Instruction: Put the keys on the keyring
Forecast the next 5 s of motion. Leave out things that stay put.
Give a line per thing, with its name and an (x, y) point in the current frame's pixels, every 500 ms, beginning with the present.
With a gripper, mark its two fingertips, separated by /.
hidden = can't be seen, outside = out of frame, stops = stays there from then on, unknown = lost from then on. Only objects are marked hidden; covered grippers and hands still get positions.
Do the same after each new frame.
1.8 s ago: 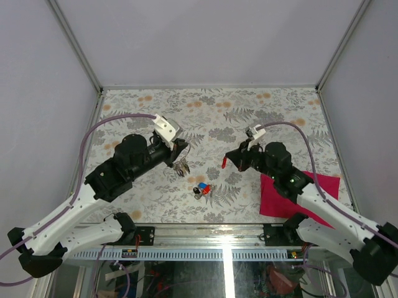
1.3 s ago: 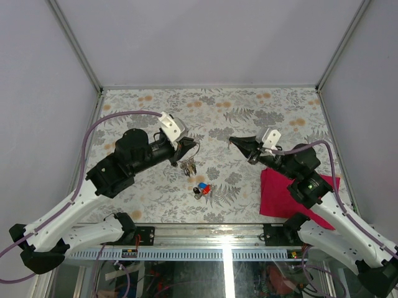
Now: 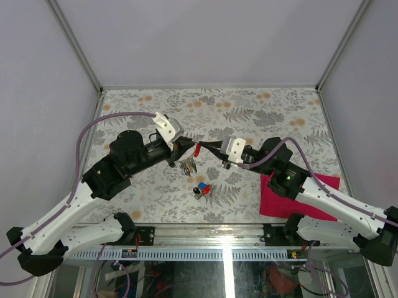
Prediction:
large keyring with keys: (189, 159) (189, 158) (189, 158) (189, 158) (190, 159) (192, 164) (192, 167) (193, 170) stops
key with red tag: (198, 149) (199, 146) (198, 146) (199, 143) (201, 143) (203, 149) (205, 153) (205, 157) (206, 161) (205, 161) (203, 158)
robot's left gripper: (193, 140)/(194, 141) (193, 140)/(194, 141) (194, 140)/(195, 141) (194, 140)/(195, 141) (196, 142)/(196, 143) (199, 148)/(199, 149) (201, 154)/(202, 155) (201, 156)/(202, 157) (202, 158)/(203, 159) stops
robot's right gripper: (199, 142)/(199, 142) (199, 141)/(199, 141) (198, 140)/(198, 140) (199, 137)/(199, 137) (201, 136)/(201, 136) (203, 141)/(203, 141) (206, 147)/(207, 144) (209, 151)/(210, 146) (212, 152)/(214, 147) (209, 154)/(210, 150) (206, 151)/(207, 147)

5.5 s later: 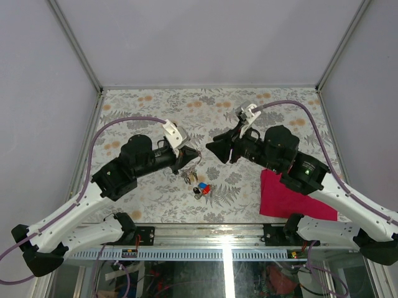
large keyring with keys: (191, 167) (193, 165) (193, 168) (193, 168) (195, 167) (199, 166) (202, 163) (199, 165) (195, 168) (189, 170) (184, 158)
key with red tag: (199, 153) (200, 151) (199, 154) (199, 155) (197, 154) (200, 153) (202, 151) (198, 163) (194, 175) (189, 176) (184, 164)
robot's left gripper: (198, 153)/(199, 154) (199, 150)/(199, 150) (199, 153)/(199, 154) (199, 153)/(199, 154) (195, 150)/(199, 157) (193, 154)/(197, 161) (198, 157)/(198, 158) (198, 158)/(199, 159) (192, 159)/(193, 160) (188, 162)/(189, 162) (185, 149)/(185, 149)
robot's right gripper: (207, 144)/(214, 138) (201, 147)/(207, 145) (200, 148)/(205, 147) (198, 147)/(200, 147) (199, 148)/(199, 148) (204, 144)/(204, 144) (206, 143)/(206, 143) (209, 145)/(210, 145) (228, 138)/(237, 136) (235, 146)/(254, 141) (232, 162)/(254, 152)

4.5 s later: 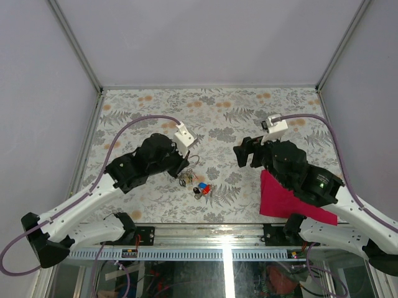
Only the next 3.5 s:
large keyring with keys: (188, 170) (183, 157) (223, 133) (232, 130) (228, 132) stops
key with red tag: (188, 176) (183, 163) (224, 139) (234, 136) stops
robot's left gripper: (188, 162)/(189, 162) (185, 147)/(186, 148) (221, 121)/(222, 122) (222, 113)/(225, 114) (195, 103)/(213, 105) (168, 126)/(189, 125) (144, 146)/(166, 145) (138, 150)/(161, 149)
robot's right gripper: (235, 147)/(254, 141) (232, 162)/(254, 153) (238, 163)/(260, 156) (236, 167)/(257, 161) (240, 165)/(263, 160) (249, 159)/(273, 153) (261, 158)/(286, 154) (263, 162)/(287, 157)

